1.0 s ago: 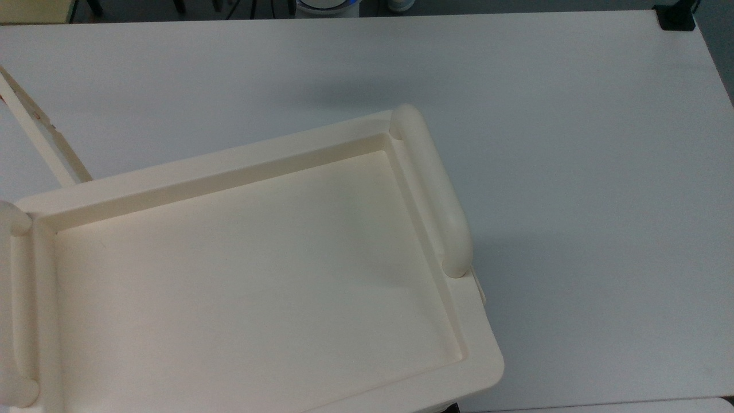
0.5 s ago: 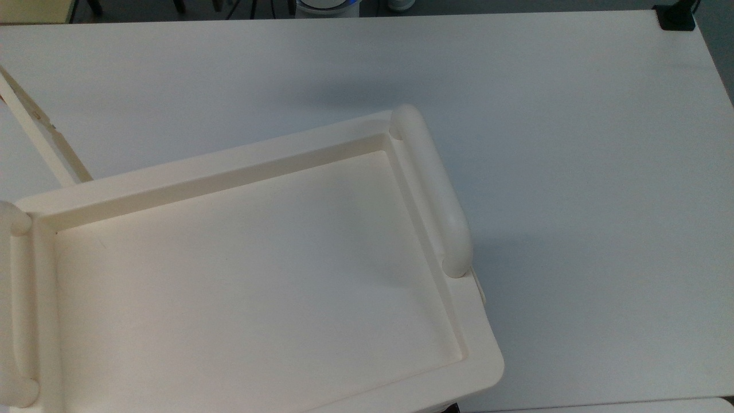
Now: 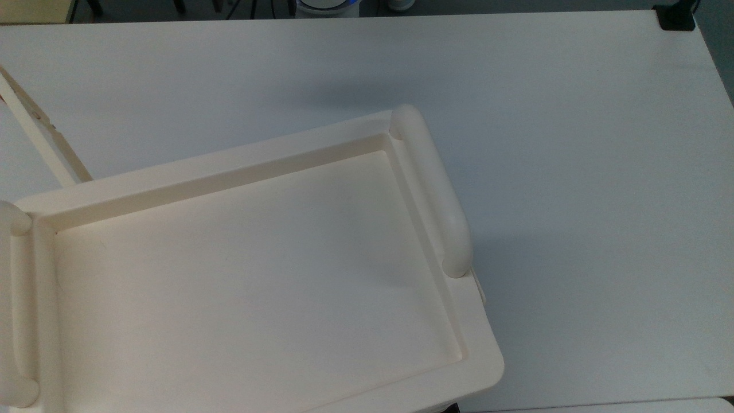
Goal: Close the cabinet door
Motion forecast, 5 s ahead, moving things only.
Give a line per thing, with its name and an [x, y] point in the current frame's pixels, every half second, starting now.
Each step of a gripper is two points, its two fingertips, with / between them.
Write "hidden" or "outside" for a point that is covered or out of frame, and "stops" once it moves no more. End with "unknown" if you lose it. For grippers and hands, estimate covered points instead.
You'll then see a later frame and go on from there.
cream cabinet door: [64, 156] [64, 156] [64, 156] [64, 156] [64, 156] [64, 156] [69, 155] [129, 146] [183, 151] [217, 171] [233, 187]
gripper: [225, 17]/[295, 23] [227, 35]/[265, 40] [138, 33]/[139, 33] outside outside outside outside [79, 125]/[80, 125] [159, 143]/[159, 143] [193, 159]/[193, 160] [183, 191]/[184, 191]

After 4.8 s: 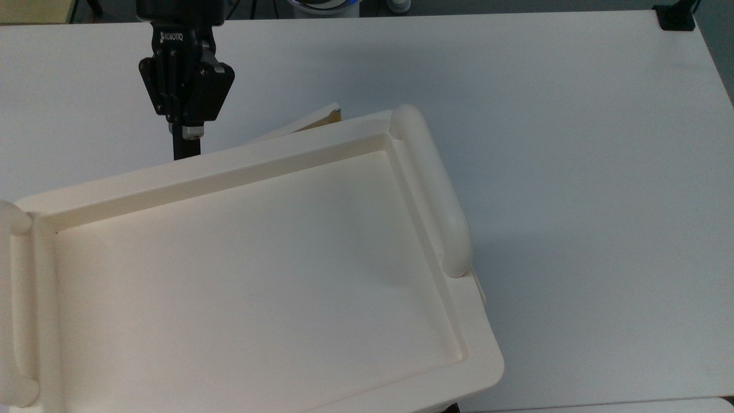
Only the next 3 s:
gripper: [182, 177]/[182, 178] [195, 205]/[196, 205] [200, 202]/[201, 202] [239, 131]/[241, 131] [244, 32]/[285, 40] outside [241, 13]/[311, 18]

